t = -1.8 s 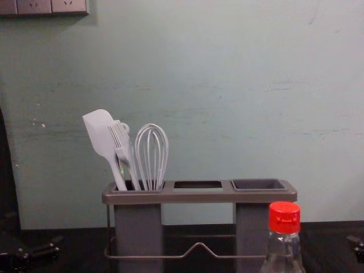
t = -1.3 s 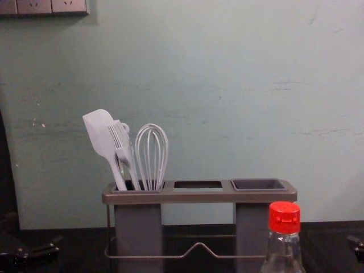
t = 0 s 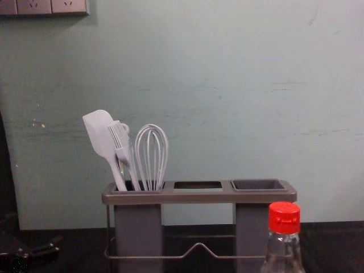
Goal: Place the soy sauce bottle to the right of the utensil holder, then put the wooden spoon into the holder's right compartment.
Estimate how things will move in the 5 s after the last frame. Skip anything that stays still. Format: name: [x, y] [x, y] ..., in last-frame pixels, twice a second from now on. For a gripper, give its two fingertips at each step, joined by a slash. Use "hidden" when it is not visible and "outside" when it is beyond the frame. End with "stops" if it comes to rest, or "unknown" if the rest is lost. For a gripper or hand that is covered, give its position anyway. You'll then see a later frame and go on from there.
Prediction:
soy sauce bottle with red cap: [284, 241] [284, 241] [284, 241] [284, 241] [284, 241] [284, 241] [286, 239] [299, 235] [316, 229] hidden [354, 229]
robot's right gripper: outside [347, 244]/outside [298, 246]/[326, 220] [264, 238]/[295, 212] [246, 227]/[280, 206] [245, 226]/[279, 205] [252, 221]/[271, 209] [256, 219]/[269, 211] [276, 198]/[288, 189] [360, 186]/outside [353, 186]/outside

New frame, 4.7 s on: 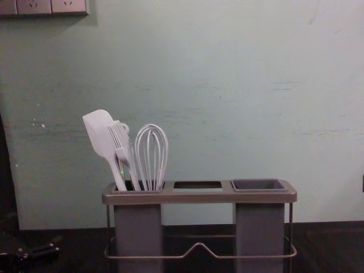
soy sauce bottle with red cap: hidden [354, 229] [340, 225] [340, 229] stops
robot's right gripper: outside [336, 184]/[348, 177] [312, 183]/[323, 176] [313, 191]/[325, 184] [309, 192]/[328, 182] [304, 196]/[336, 178] [316, 175]/[349, 156] [324, 143]/[355, 124] [249, 208]/[276, 173] outside outside

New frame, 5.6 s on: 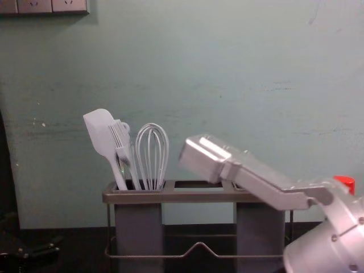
wooden spoon: hidden hidden hidden hidden hidden hidden hidden [264, 209] [279, 140] [251, 98] [231, 103]
robot's right gripper: outside outside outside outside outside outside outside/[208, 267] [206, 184]/[238, 156] [220, 88]/[255, 68] [201, 47]/[234, 31] [185, 67]/[217, 51]

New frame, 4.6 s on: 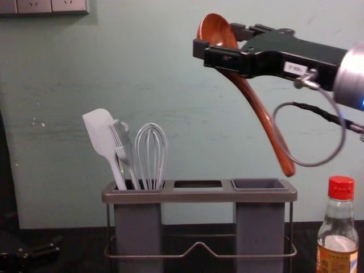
wooden spoon: [245, 89] [228, 106] [226, 118] [231, 134] [241, 149] [251, 159] [249, 171] [247, 178] [245, 191] [245, 194] [245, 194]
robot's right gripper: [196, 48]/[229, 32] [184, 70]/[215, 55] [183, 84]/[213, 68] [187, 99]/[216, 83] [204, 112]/[234, 95] [222, 123]/[252, 105] [220, 137]/[249, 119] [218, 141]/[247, 123] [216, 141]/[251, 121] [230, 108]/[269, 84] [319, 83]/outside

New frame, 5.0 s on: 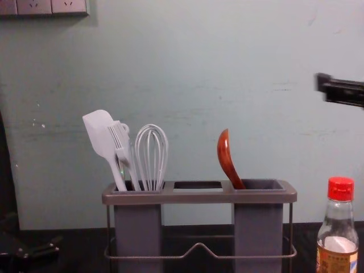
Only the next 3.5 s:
robot's right gripper: [319, 83]/outside outside outside [341, 252]/outside stops

